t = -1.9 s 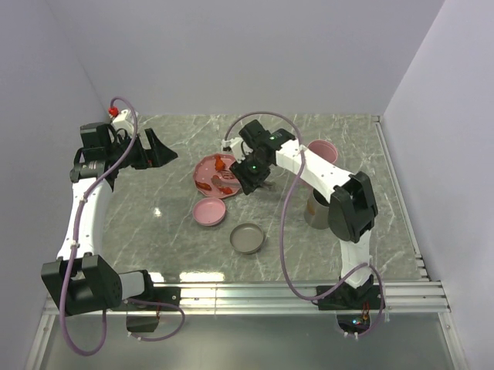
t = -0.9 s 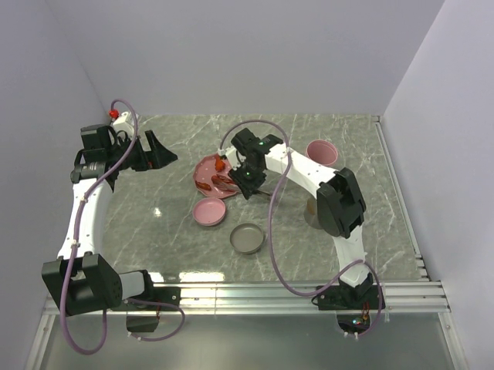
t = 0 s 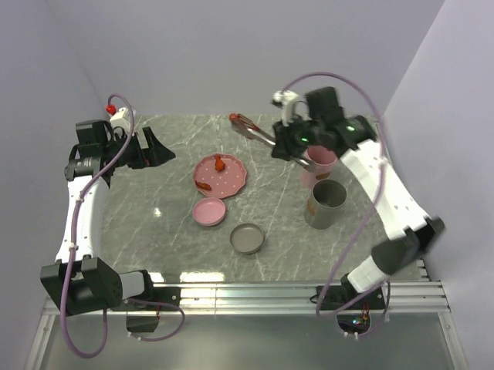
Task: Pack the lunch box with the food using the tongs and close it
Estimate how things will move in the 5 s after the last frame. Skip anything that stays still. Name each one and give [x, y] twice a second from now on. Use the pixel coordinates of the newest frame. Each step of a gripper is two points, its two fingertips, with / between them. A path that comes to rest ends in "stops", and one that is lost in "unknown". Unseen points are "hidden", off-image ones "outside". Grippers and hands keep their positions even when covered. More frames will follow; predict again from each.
metal tongs: [273, 143] [321, 181] [342, 195] [349, 206] [349, 208] [351, 209] [325, 179] [277, 164] [247, 164] [238, 169] [237, 176]
red toy shrimp: [239, 120] [292, 150] [320, 161] [327, 173] [326, 176] hidden hidden hidden hidden hidden hidden
robot's right gripper: [272, 154]/[278, 150] [320, 190]/[326, 186] [338, 205]/[346, 203] [345, 213]/[352, 211] [345, 215]/[352, 213] [343, 216]/[356, 212] [328, 188]/[338, 183] [271, 171]/[280, 166] [241, 171]/[251, 166] [235, 180]/[246, 174] [235, 187]/[245, 181]

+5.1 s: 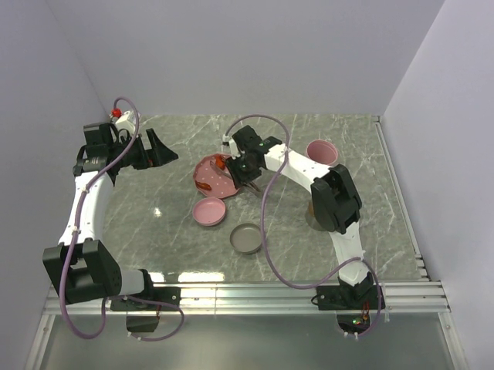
metal tongs: [237, 178] [239, 177] [247, 174] [276, 175] [320, 184] [353, 206] [356, 218] [354, 210] [324, 178] [263, 175] [235, 181]
orange toy drumstick: [220, 163] [222, 163] [225, 158] [246, 152] [292, 154] [330, 167] [333, 182] hidden hidden hidden hidden
robot's right gripper: [236, 188]/[244, 183] [239, 186]/[246, 182] [245, 185]/[251, 181] [271, 183]/[277, 178] [316, 192]/[323, 187] [350, 211]/[359, 207] [352, 226]/[361, 222] [349, 226]/[363, 220] [319, 189]/[329, 182] [256, 187]/[261, 179] [234, 194]/[239, 187]

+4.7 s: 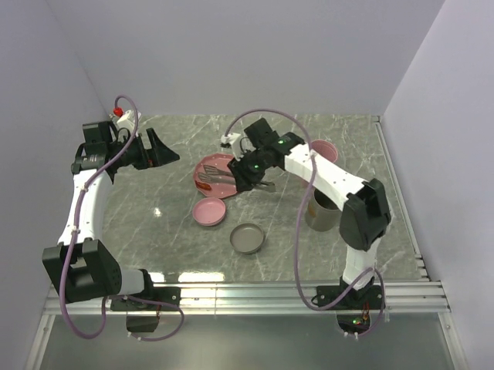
metal tongs: [237, 180] [233, 182] [230, 184] [232, 185] [234, 179] [276, 170] [324, 184] [350, 206] [356, 220] [359, 222] [350, 182]
brown toy chicken wing: [203, 185] [203, 185] [204, 184] [206, 181] [205, 172] [240, 153] [292, 156] [320, 172] [326, 186] [328, 199] [328, 205]
robot's left gripper: [162, 159]/[178, 156] [160, 160]/[175, 154] [159, 160]/[173, 155] [159, 162]/[173, 155] [158, 164]/[172, 158] [152, 159]/[169, 156] [159, 158]/[175, 155] [161, 157]/[177, 153] [161, 156]/[177, 153] stops
robot's right gripper: [238, 190]/[243, 183] [234, 195]/[238, 188] [232, 196]/[237, 189] [235, 194]/[238, 189] [236, 191]/[239, 187] [267, 177]/[271, 172] [324, 190]/[329, 186] [354, 214]/[360, 210] [353, 231]/[359, 227] [353, 232]/[363, 227] [353, 198]/[363, 192]

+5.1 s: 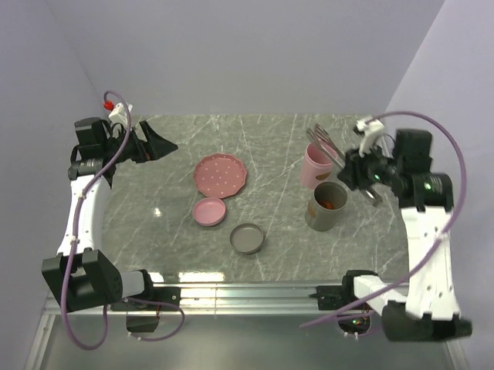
metal tongs: [346, 166] [277, 154] [238, 147] [221, 152] [216, 154] [211, 153] [201, 144] [185, 156] [172, 164] stops
robot's left gripper: [161, 149]/[177, 146] [173, 159]/[182, 153] [194, 156]/[201, 146] [207, 151]/[213, 139] [210, 148]/[213, 141] [210, 144]/[212, 141] [204, 133]/[208, 132] [191, 146]/[196, 146] [172, 158]/[177, 160] [164, 160]/[179, 164] [165, 156]/[188, 161]
robot's right gripper: [337, 175]/[346, 170] [262, 154]/[269, 150] [230, 157]/[237, 154] [217, 162]/[224, 158] [211, 167]/[217, 163] [205, 169]/[221, 158] [252, 162]/[272, 154] [274, 158]/[295, 150] [275, 164]/[295, 157] [278, 162]/[299, 155] [279, 163]/[299, 156]

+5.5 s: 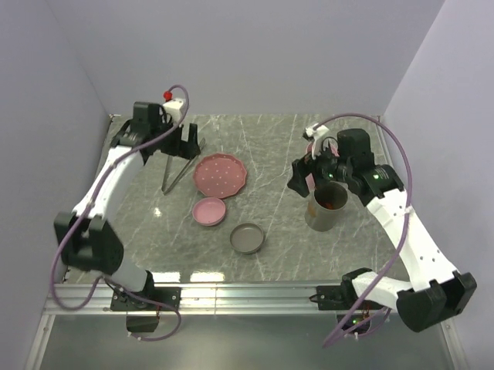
round grey lid: [247, 238] [247, 238] [247, 238] [247, 238] [251, 214] [254, 169] [251, 146] [250, 138] [250, 139] stops
robot's left gripper: [177, 145]/[200, 152] [223, 192]/[225, 215] [238, 238]/[231, 251] [239, 257]/[237, 261] [247, 248]/[247, 248] [256, 191]/[256, 191] [257, 164]/[257, 164] [256, 161]/[256, 161] [256, 163]/[256, 163] [256, 166]/[256, 167] [256, 165]/[257, 171]
robot's right gripper: [289, 184]/[307, 168] [315, 183]/[338, 169] [323, 183]/[348, 173] [323, 183]/[347, 174] [324, 177]/[348, 171] [307, 151]/[321, 151] [282, 145]/[279, 145] [268, 140]/[261, 145] [263, 143]/[257, 148] [258, 147]/[256, 148] [258, 148]/[258, 148]

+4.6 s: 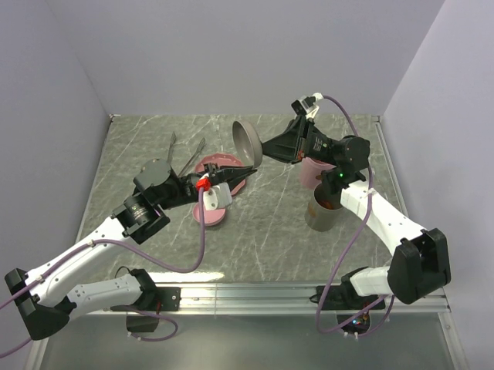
round grey lid: [247, 144] [250, 143] [266, 127] [310, 162] [340, 195] [335, 193] [331, 195] [332, 195] [336, 194] [341, 194] [341, 194]
grey cylindrical lunch box: [326, 206] [326, 206] [326, 206] [326, 206] [326, 206] [326, 206] [326, 206] [327, 206] [332, 205] [335, 204] [336, 204]
robot's left gripper: [257, 167]/[257, 167] [254, 163]/[258, 178] [237, 155]/[251, 188] [214, 156]/[233, 175] [203, 156]/[224, 171] [203, 158]/[224, 170] [202, 161]/[223, 172] [202, 167]/[223, 178] [196, 170]/[219, 179] [194, 190]/[212, 203] [199, 209]/[208, 225]
robot's right gripper: [258, 148]/[257, 148] [261, 146]/[261, 146] [276, 131]/[276, 131] [323, 167]/[323, 167] [346, 197]/[346, 197] [340, 193]/[340, 193] [335, 197]/[335, 197] [334, 198]/[334, 198] [342, 197]/[342, 197] [345, 197]/[351, 194] [343, 182]/[360, 172]

